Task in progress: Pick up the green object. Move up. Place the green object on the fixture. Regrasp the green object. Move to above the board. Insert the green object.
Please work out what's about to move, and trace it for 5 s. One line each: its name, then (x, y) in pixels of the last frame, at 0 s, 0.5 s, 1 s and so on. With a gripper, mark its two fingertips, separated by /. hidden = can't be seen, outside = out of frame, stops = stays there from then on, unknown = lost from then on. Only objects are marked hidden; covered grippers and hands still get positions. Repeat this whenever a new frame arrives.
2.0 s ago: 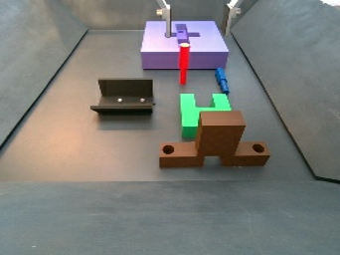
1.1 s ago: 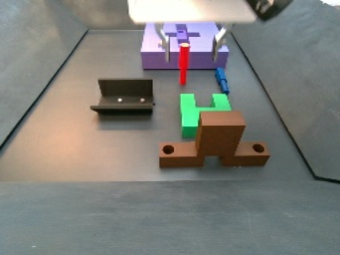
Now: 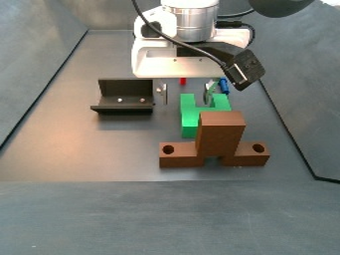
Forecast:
green U-shaped block: (207, 114) (207, 114) (206, 113) (208, 113) (209, 113) (211, 99) (198, 85) (174, 67) (154, 49) (142, 46) (137, 51)
gripper: (165, 101)/(202, 101) (173, 106)/(196, 106) (176, 105)/(192, 105) (177, 105)/(194, 105) (177, 105)/(193, 105) (178, 87)/(196, 87) (164, 78)/(182, 78) (143, 52)/(162, 54) (125, 30)/(145, 33) (113, 24)/(132, 27) (112, 33)/(131, 35)

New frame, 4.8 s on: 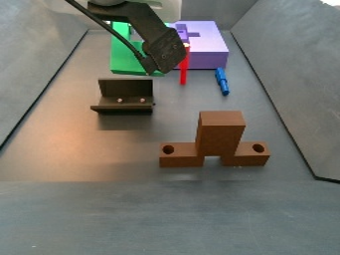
green U-shaped block: (139, 47) (134, 57) (128, 65) (126, 78) (123, 85) stops
gripper: (111, 28)/(130, 30) (111, 42)/(129, 44) (102, 46)/(120, 48) (103, 58)/(120, 61) (100, 67)/(116, 68) (85, 62)/(123, 66) (76, 53)/(115, 60) (77, 57)/(117, 63) (79, 60)/(119, 64) (79, 61)/(121, 62) (81, 63)/(123, 64)

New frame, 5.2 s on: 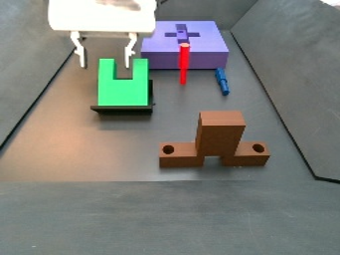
gripper: (85, 68)/(125, 68) (88, 72)/(127, 72) (100, 73)/(117, 73) (98, 71)/(115, 71) (96, 70)/(113, 70) (95, 67)/(113, 67) outside outside outside outside outside

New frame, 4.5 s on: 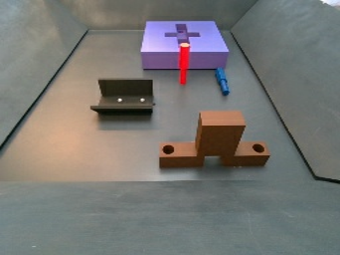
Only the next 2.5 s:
green U-shaped block: hidden hidden hidden (184, 3) (184, 15) (185, 20)
gripper: outside outside outside outside (164, 4)/(177, 5) (164, 10)/(177, 11)

